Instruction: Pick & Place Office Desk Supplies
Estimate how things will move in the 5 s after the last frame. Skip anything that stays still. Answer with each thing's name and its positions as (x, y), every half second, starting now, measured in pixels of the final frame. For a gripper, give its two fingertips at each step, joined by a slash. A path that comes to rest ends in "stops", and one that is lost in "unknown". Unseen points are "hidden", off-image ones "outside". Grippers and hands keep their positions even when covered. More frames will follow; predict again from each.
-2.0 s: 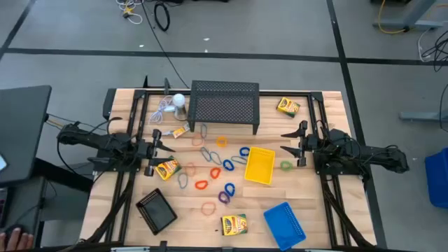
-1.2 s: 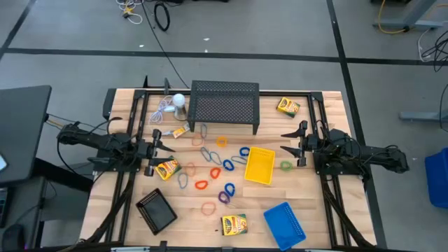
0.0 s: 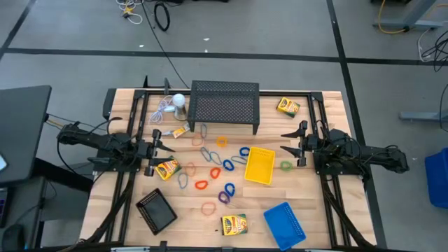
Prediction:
robot's left gripper: (176, 152)/(174, 159) (174, 150)/(172, 157) (174, 147)/(171, 154) (174, 139)/(174, 146) (179, 146)/(179, 152) stops
robot's right gripper: (280, 146)/(280, 136) (280, 146)/(281, 136) (280, 146)/(281, 135) (287, 139)/(285, 130) (281, 144)/(280, 136) (269, 156)/(269, 149) (279, 164)/(279, 157) (289, 169)/(290, 159) (283, 177)/(282, 168) (287, 173)/(287, 165) (286, 172)/(286, 165)

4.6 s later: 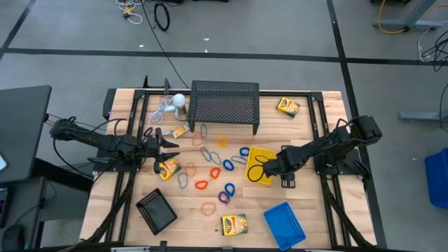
robot's right gripper: (288, 173)/(288, 165) (286, 172)/(286, 166) (286, 169)/(286, 169) (284, 175)/(284, 175) (260, 172)/(260, 172) (261, 164)/(262, 163) (258, 166)/(258, 159) (263, 164)/(263, 164) (272, 163)/(272, 163) (278, 161)/(278, 161) (252, 159)/(252, 155)

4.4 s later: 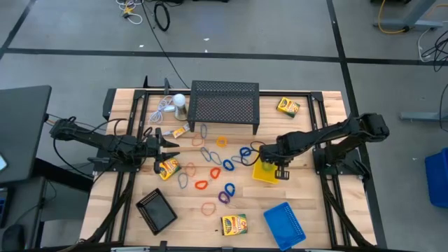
blue hair tie: (244, 151) hidden hidden hidden hidden hidden hidden (196, 163) (217, 154) (250, 157) hidden
robot's right gripper: (279, 162)/(279, 162) (255, 160)/(255, 157) (248, 158)/(246, 150) (249, 159)/(246, 152) (247, 159)/(245, 154) (246, 158)/(246, 157) (228, 163)/(228, 162) (197, 169)/(197, 168) (212, 155)/(212, 154) (251, 159)/(252, 159) (265, 169)/(265, 169)

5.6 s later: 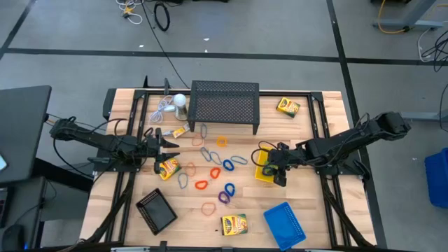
blue hair tie: (228, 165) (228, 165) (228, 165) hidden hidden hidden hidden (208, 179) (208, 175) (234, 164) (258, 163)
robot's right gripper: (267, 173)/(268, 165) (255, 174)/(255, 165) (237, 173)/(235, 165) (232, 172)/(229, 164) (231, 174)/(228, 166) (231, 174)/(229, 171) (230, 176)/(229, 176) (218, 181)/(218, 180) (208, 178)/(208, 178) (242, 166)/(242, 165) (265, 165)/(266, 165)

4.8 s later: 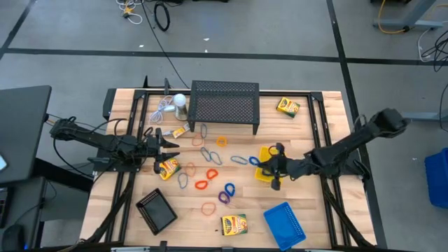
blue hair tie: (255, 161) (263, 166) (268, 169) (268, 169) (268, 170) (268, 170) (268, 170) (268, 170) (268, 170) (268, 170) hidden
blue hair tie: (230, 189) (230, 189) (230, 189) (230, 189) (230, 189) (230, 189) hidden hidden hidden (225, 174) (248, 169)
robot's right gripper: (258, 165)/(259, 165) (269, 167)/(269, 166) (268, 172)/(269, 166) (253, 173)/(254, 164) (239, 179)/(238, 171) (232, 187)/(230, 179) (231, 191)/(229, 184) (229, 185)/(229, 185) (210, 181)/(210, 181) (219, 172)/(219, 172) (252, 164)/(252, 163)

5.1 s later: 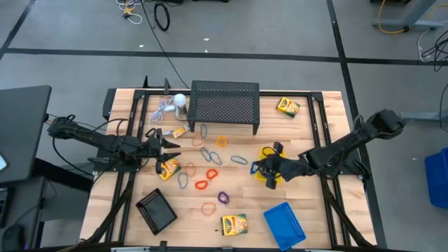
blue hair tie: (254, 167) (267, 167) (266, 165) hidden hidden hidden hidden hidden hidden hidden hidden
purple hair tie: (224, 197) (224, 197) (224, 197) (224, 197) (224, 197) (224, 197) (224, 197) (222, 194) (206, 192) (208, 182) (228, 170)
robot's right gripper: (256, 163)/(256, 163) (269, 162)/(269, 161) (267, 165)/(269, 158) (247, 169)/(248, 161) (230, 186)/(229, 178) (224, 196)/(222, 188) (224, 196)/(222, 190) (223, 191)/(223, 191) (201, 189)/(201, 188) (205, 179)/(205, 179) (228, 165)/(228, 165)

